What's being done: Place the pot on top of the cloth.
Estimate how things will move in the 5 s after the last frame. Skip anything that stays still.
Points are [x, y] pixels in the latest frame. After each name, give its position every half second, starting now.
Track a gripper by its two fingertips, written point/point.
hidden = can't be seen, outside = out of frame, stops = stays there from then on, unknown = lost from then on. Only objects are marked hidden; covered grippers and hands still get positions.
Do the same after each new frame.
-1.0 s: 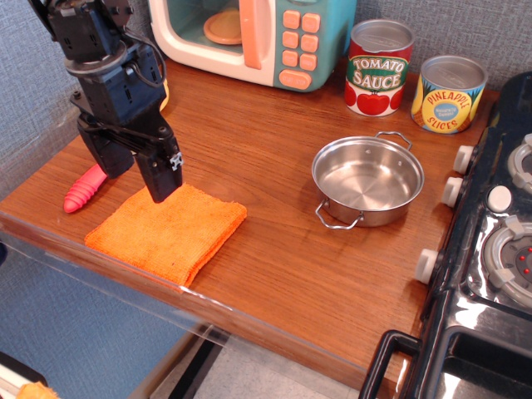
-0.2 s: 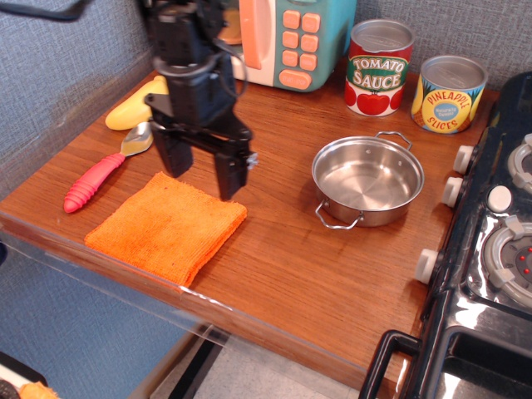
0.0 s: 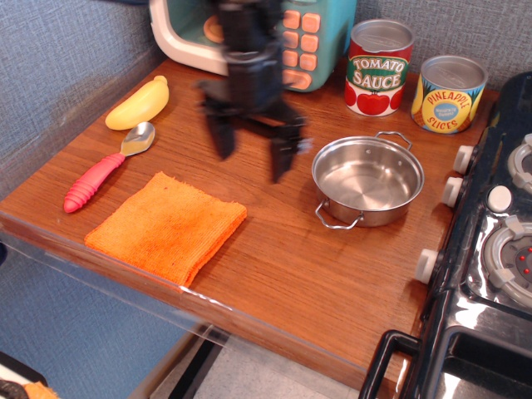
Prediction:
steel pot with two handles: [367, 181] [367, 181] [364, 185] [357, 193] [296, 203] [220, 213] [160, 222] stops
black robot gripper: [224, 159]/[276, 182] [276, 155]/[328, 174] [287, 179]/[328, 196] [298, 195]/[313, 201] [240, 205]/[250, 209] [164, 212]/[175, 217] [104, 219]/[116, 223] [103, 223]/[116, 228] [84, 217]/[125, 234] [95, 180]/[148, 203] [111, 150]/[164, 178]

